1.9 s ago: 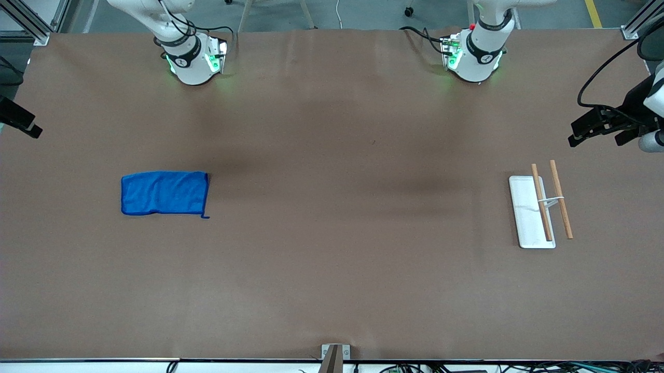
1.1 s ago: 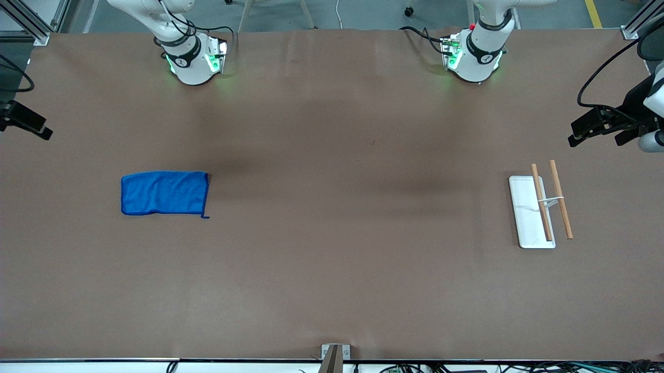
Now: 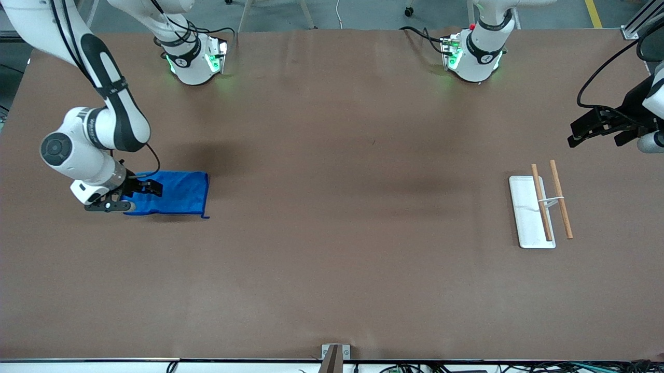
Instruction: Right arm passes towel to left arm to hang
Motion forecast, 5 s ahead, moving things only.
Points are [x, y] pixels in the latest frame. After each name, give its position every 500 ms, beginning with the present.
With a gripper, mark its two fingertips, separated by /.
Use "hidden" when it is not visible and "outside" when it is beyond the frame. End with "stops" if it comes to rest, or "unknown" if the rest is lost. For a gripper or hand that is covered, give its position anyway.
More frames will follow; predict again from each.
blue towel: [165, 194] [165, 194] [173, 194] [181, 194] [189, 195] [281, 185] [366, 162] [401, 140] [414, 124] [419, 116] [426, 117]
robot's left gripper: [571, 144]/[613, 143] [571, 144]/[613, 143] [571, 144]/[613, 143] [570, 144]/[613, 143] [570, 144]/[613, 143] [548, 143]/[586, 148] [499, 135]/[524, 152] [461, 136]/[474, 154] [446, 137]/[448, 152] [470, 142]/[455, 153] [456, 140]/[436, 151]
robot's right gripper: [131, 194]/[158, 193] [139, 198]/[162, 196] [149, 198]/[159, 197] [146, 196]/[148, 196] [170, 195]/[172, 196] [272, 185]/[273, 185] [361, 163]/[361, 163] [401, 144]/[402, 144] [417, 130]/[418, 130] [424, 121]/[425, 122] [430, 122]/[431, 122]

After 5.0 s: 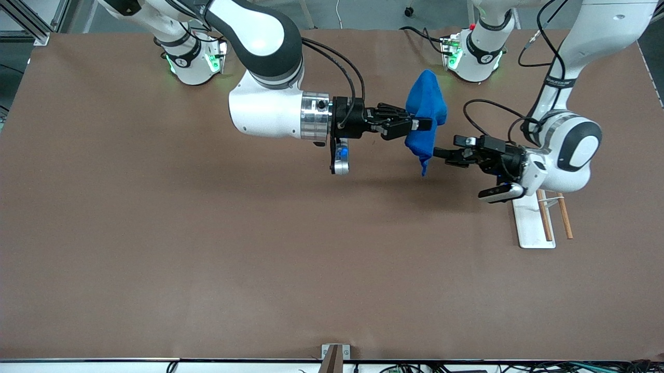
blue towel: [426, 117] [431, 117] [433, 116] [435, 118] [435, 125] [426, 148] [458, 171] [495, 184] [525, 190] [553, 195] [559, 193]
robot's left gripper: [454, 140]/[435, 150] [433, 141]/[417, 150] [448, 146]/[428, 155] [444, 147]/[430, 153] [441, 145]/[440, 146] [442, 147]/[441, 147] [469, 153]/[469, 154] [516, 165]/[516, 165] [554, 168]/[555, 168] [577, 181]/[578, 180] [604, 180]/[605, 180]
robot's right gripper: [431, 122]/[431, 123] [438, 120]/[438, 121] [439, 121]/[440, 122] [441, 119]/[441, 120] [441, 119]/[441, 120] [428, 129]/[434, 136] [338, 187]/[354, 197] [217, 222]/[243, 230] [96, 229]/[130, 237] [5, 161]/[48, 169] outside/[25, 128]

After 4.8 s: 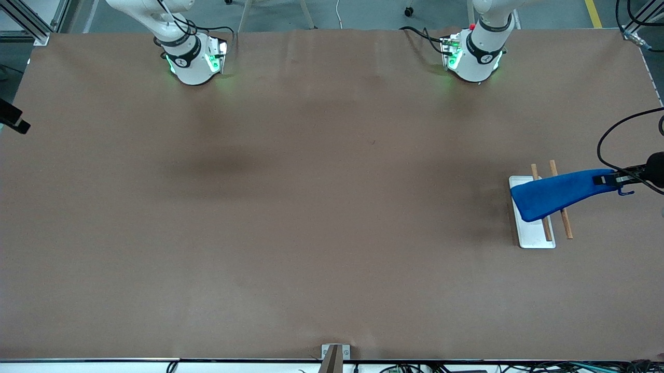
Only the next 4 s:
blue towel: [556, 193] [565, 195] [563, 200] [553, 201] [546, 202] [544, 202] stops
robot's left gripper: [594, 180]/[595, 180] [615, 184]/[616, 183] [611, 198]/[612, 197] [607, 208]/[614, 202] [621, 220]/[644, 208] [593, 221]/[625, 216] [568, 207]/[604, 207] [569, 189]/[609, 193] [566, 172]/[610, 179]

